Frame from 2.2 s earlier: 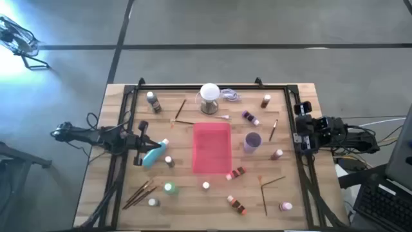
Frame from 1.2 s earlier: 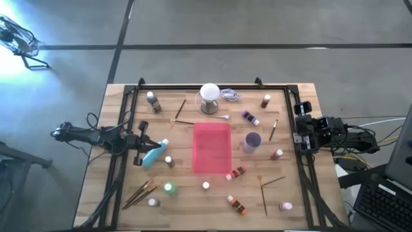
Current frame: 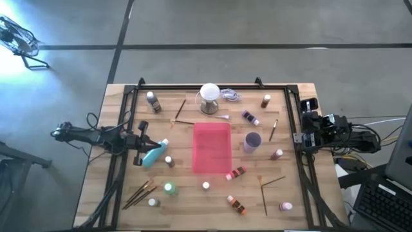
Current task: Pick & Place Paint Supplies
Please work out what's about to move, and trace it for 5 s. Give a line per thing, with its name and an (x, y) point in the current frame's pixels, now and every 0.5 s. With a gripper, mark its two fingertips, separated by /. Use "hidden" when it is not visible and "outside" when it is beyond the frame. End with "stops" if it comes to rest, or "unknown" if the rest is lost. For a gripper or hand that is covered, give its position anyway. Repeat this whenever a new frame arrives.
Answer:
robot's left gripper: (163, 147)/(163, 148) (163, 151)/(163, 152) (163, 154)/(163, 154) (159, 143)/(159, 144) (159, 143)/(158, 143) (157, 129)/(157, 130) (170, 119)/(170, 121) (169, 106)/(172, 113) (167, 108)/(169, 115) (167, 114)/(168, 120) (169, 117)/(169, 123)
robot's right gripper: (302, 115)/(302, 115) (278, 115)/(277, 115) (261, 107)/(261, 107) (258, 100)/(258, 100) (254, 100)/(254, 100) (259, 89)/(259, 89) (260, 83)/(260, 83) stops

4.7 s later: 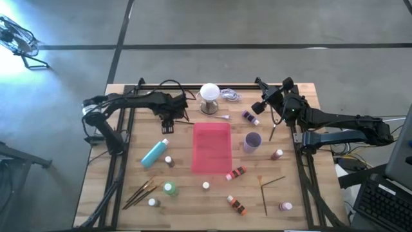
thin dark paintbrush: (182, 122) (182, 122) (182, 122) (182, 122) (182, 121) (182, 118) (182, 113) (199, 104) (219, 98) (228, 99) (228, 101)
robot's left gripper: (168, 117)/(169, 123) (170, 116)/(170, 122) (171, 117)/(171, 122) (170, 116)/(170, 121) (169, 118)/(169, 123) (170, 120)/(170, 120) (168, 114)/(168, 114) (182, 110)/(182, 110) (217, 110)/(217, 111) (220, 115)/(220, 115) (220, 115)/(220, 115)
robot's right gripper: (260, 82)/(260, 82) (260, 82)/(260, 82) (260, 82)/(260, 82) (260, 82)/(260, 82) (260, 82)/(260, 82) (260, 82)/(260, 82) (260, 82)/(260, 82) (244, 98)/(244, 98) (236, 115)/(236, 115) (230, 114)/(230, 112) (225, 116)/(223, 114)

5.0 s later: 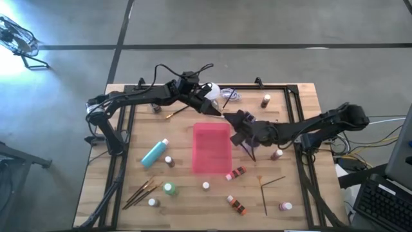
thin dark paintbrush: (228, 101) (228, 102) (229, 105) (232, 103) (241, 108) (252, 124) (255, 133) (255, 136) hidden hidden hidden
robot's left gripper: (220, 115)/(220, 115) (220, 118)/(220, 118) (221, 120)/(221, 120) (221, 118)/(222, 118) (216, 109)/(216, 113) (212, 100)/(213, 106) (205, 104)/(206, 111) stops
robot's right gripper: (225, 116)/(223, 114) (222, 115)/(221, 113) (221, 112)/(221, 112) (223, 110)/(223, 110) (233, 105)/(233, 105) (249, 130)/(249, 130) (256, 129)/(256, 128) (255, 131)/(255, 130) (252, 133)/(252, 133) (247, 137)/(247, 136) (248, 137)/(248, 137)

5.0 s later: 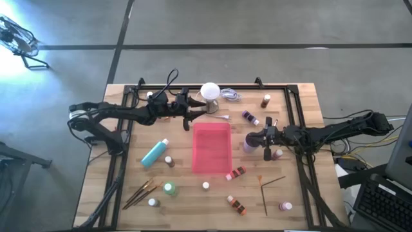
robot's left gripper: (207, 105)/(207, 112) (207, 105)/(207, 112) (207, 105)/(207, 112) (207, 106)/(207, 112) (206, 107)/(207, 114) (203, 112)/(204, 117) (190, 107)/(193, 113) (184, 109)/(186, 115) (176, 103)/(179, 109) (164, 115)/(167, 120) (171, 121)/(175, 127)
robot's right gripper: (248, 137)/(248, 137) (248, 137)/(248, 135) (247, 137)/(249, 131) (246, 132)/(248, 124) (258, 107)/(261, 103) (272, 88)/(273, 87) (280, 78)/(280, 78) (280, 78)/(280, 78) (275, 80)/(275, 80) (274, 80)/(274, 80) (271, 83)/(271, 83)

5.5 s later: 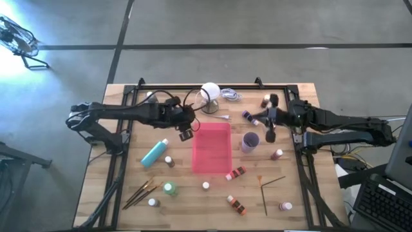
robot's left gripper: (189, 114)/(191, 121) (200, 115)/(202, 121) (188, 112)/(191, 118) (184, 120)/(187, 126) stops
robot's right gripper: (251, 119)/(251, 119) (247, 152)/(247, 152) (248, 164)/(248, 164) (250, 173)/(250, 173) (257, 181)/(256, 175) (255, 189)/(254, 181) (254, 189)/(253, 184) (255, 189)/(255, 185) (254, 190)/(254, 186) (255, 191)/(255, 185) (254, 190)/(254, 190)

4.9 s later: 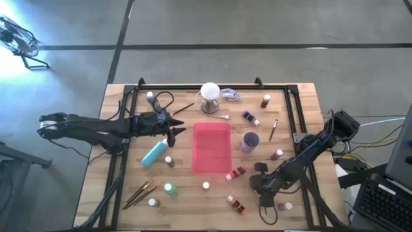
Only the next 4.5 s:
robot's right gripper: (254, 190)/(254, 189) (254, 190)/(254, 190) (254, 189)/(254, 189) (255, 190)/(254, 186) (257, 189)/(256, 185) (258, 188)/(258, 188) (256, 184)/(256, 184) (247, 170)/(247, 170) (244, 145)/(244, 145) (236, 134)/(236, 134)

